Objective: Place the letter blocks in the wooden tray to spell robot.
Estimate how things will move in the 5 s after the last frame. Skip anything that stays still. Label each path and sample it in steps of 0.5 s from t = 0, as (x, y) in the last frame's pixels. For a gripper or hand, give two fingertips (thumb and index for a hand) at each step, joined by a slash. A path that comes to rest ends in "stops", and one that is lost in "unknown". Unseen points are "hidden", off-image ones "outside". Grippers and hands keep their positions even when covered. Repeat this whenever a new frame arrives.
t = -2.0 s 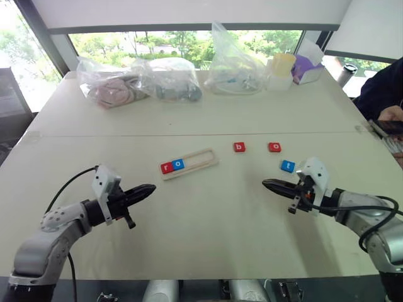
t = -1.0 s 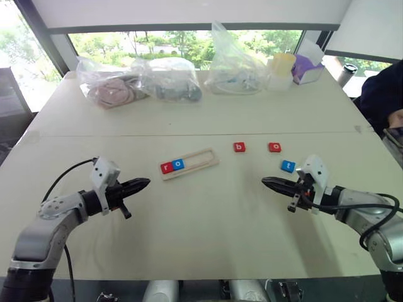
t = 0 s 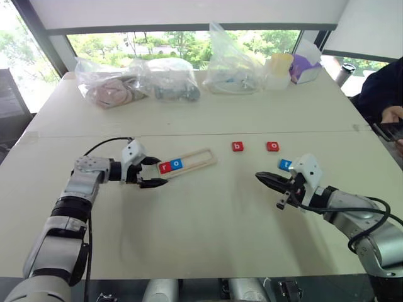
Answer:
wooden tray: (187, 164) (190, 162) (198, 172) (208, 185) (219, 199) (220, 200) (221, 201) (210, 202) stops
red letter r block: (165, 167) (167, 166) (175, 174) (184, 184) (193, 197) (195, 198) (196, 199) (186, 201) stops
blue letter o block: (176, 164) (179, 162) (186, 172) (196, 183) (207, 197) (208, 198) (209, 199) (199, 200) stops
left gripper: (161, 161)/(168, 181) (164, 159)/(172, 179) (173, 166)/(179, 186) (183, 175)/(187, 197) (194, 187)/(196, 211) (195, 188)/(198, 213) (195, 186)/(199, 214) (169, 194)/(173, 223) (156, 180)/(164, 203) (161, 170)/(171, 193) (159, 171)/(171, 193)
right gripper: (256, 173)/(255, 175) (256, 173)/(255, 174) (256, 174)/(255, 176) (256, 177)/(255, 178) (256, 181)/(256, 182) (256, 176)/(255, 178) (254, 175)/(253, 177) (250, 171)/(249, 173) (235, 152)/(226, 158) (237, 145)/(220, 151) (238, 142)/(216, 147)
human hand on the left: (395, 121)/(402, 121) (395, 126)/(402, 125) (396, 129)/(402, 128) (396, 131)/(402, 131) (396, 133)/(402, 133) (397, 133)/(402, 133) (397, 134)/(402, 133) (389, 123)/(401, 119) (392, 125)/(402, 121) (391, 123)/(402, 118) (390, 122)/(402, 118)

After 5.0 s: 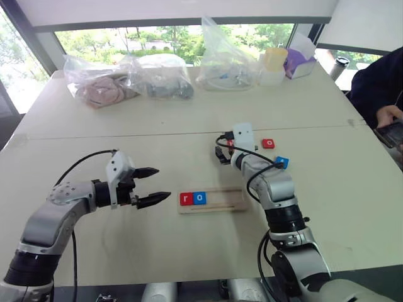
red letter b block: (233, 145) (231, 144) (278, 174) (277, 196) (272, 188) (271, 191) (270, 191) (271, 191) (259, 188) (227, 194) (217, 194)
left gripper: (159, 171)/(171, 193) (160, 170)/(173, 192) (166, 175)/(176, 198) (166, 173)/(176, 195) (166, 176)/(176, 198) (164, 172)/(175, 195) (165, 174)/(173, 199) (171, 171)/(177, 199) (173, 169)/(178, 201) (172, 174)/(174, 207) (171, 177)/(173, 210)
right gripper: (238, 142)/(216, 147) (235, 142)/(225, 147) (281, 170)/(269, 176) (280, 191)/(270, 197) (276, 185)/(265, 190) (281, 183)/(261, 203) (277, 177)/(276, 206) (271, 180)/(270, 206) (259, 180)/(258, 197) (228, 186)/(227, 201) (217, 186)/(216, 201)

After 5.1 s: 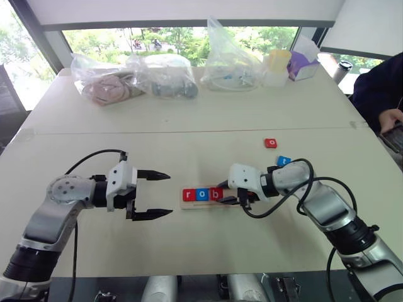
red letter o block: (270, 143) (270, 143) (270, 143) (270, 143) (269, 143) (269, 143) (269, 143) (268, 143) (275, 164) (276, 188) (277, 190)
left gripper: (171, 177)/(173, 211) (171, 177)/(173, 210) (172, 176)/(175, 209) (172, 175)/(176, 208) (174, 175)/(178, 207) (177, 173)/(180, 206) (178, 173)/(181, 205) (179, 172)/(183, 205) (182, 172)/(184, 204) (185, 166)/(186, 199) (184, 168)/(186, 200)
right gripper: (217, 186)/(215, 201) (215, 187)/(213, 202) (215, 187)/(213, 201) (215, 182)/(213, 200) (227, 159)/(221, 183) (280, 134)/(262, 138) (276, 137)/(262, 141) (273, 139)/(263, 145) (278, 160)/(267, 166) (280, 182)/(267, 189) (282, 172)/(264, 189)
human hand on the left: (393, 125)/(402, 121) (393, 125)/(402, 121) (393, 125)/(402, 121) (393, 125)/(402, 121) (392, 124)/(402, 120) (391, 124)/(402, 120) (391, 125)/(402, 120) (392, 126)/(402, 120) (394, 128)/(402, 122) (390, 121)/(400, 118) (383, 113)/(394, 114)
human hand on the right: outside outside outside outside outside (402, 150)/(399, 155) (402, 153)/(400, 157) (402, 155)/(400, 159) outside (401, 146)/(397, 150) (399, 131)/(390, 135)

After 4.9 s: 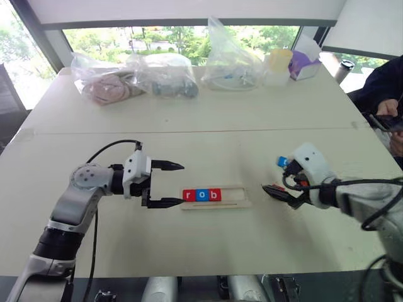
red letter o block: (277, 190) (276, 190) (275, 189) (257, 184) (232, 195) (228, 194) (227, 193) stops
blue letter t block: (283, 162) (282, 162) (282, 162) (281, 161) (282, 161) (282, 161) (282, 161) hidden (282, 161) (281, 160) (279, 171)
right gripper: (283, 171)/(262, 186) (280, 178)/(270, 203) (276, 178)/(268, 198) (256, 177)/(253, 191) (229, 188)/(231, 203) (224, 186)/(225, 201) (222, 184)/(223, 201) (226, 158)/(222, 183) (259, 138)/(243, 154) (279, 150)/(261, 157) (282, 166)/(272, 172)
human hand on the left: (385, 115)/(395, 115) (376, 108)/(387, 108) (378, 109)/(390, 109) (387, 124)/(397, 125) (393, 143)/(401, 141) (397, 154)/(402, 154) (395, 155)/(402, 157) (397, 154)/(402, 157) (398, 158)/(402, 161) (399, 161)/(402, 166) (398, 163)/(402, 168)
human hand on the right: (400, 133)/(392, 137) (395, 122)/(383, 125) (395, 126)/(379, 124) (400, 141)/(386, 137) (399, 148)/(389, 145) outside outside outside outside outside outside

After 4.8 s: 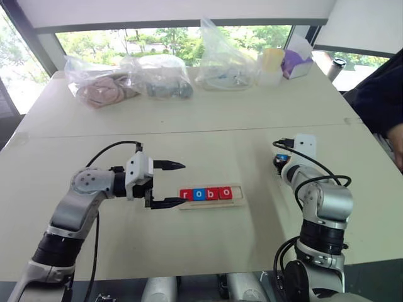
blue letter t block: (281, 159) (275, 187) (275, 190) (276, 191) (276, 191) (276, 191) (272, 191) (254, 191) (238, 192) (235, 192) (235, 193)
right gripper: (285, 155)/(275, 161) (278, 183)/(268, 189) (288, 191)/(273, 209) (288, 189)/(278, 216) (275, 179)/(276, 208) (270, 181)/(270, 204) (265, 185)/(265, 198) (247, 185)/(248, 199) (232, 185)/(232, 199) (228, 185)/(228, 199) (227, 179)/(228, 202)
human hand on the left: (399, 164)/(402, 169) (396, 162)/(402, 167) (397, 161)/(402, 166) (395, 158)/(401, 165) (393, 155)/(401, 164) (395, 158)/(401, 164) (397, 158)/(402, 164) stops

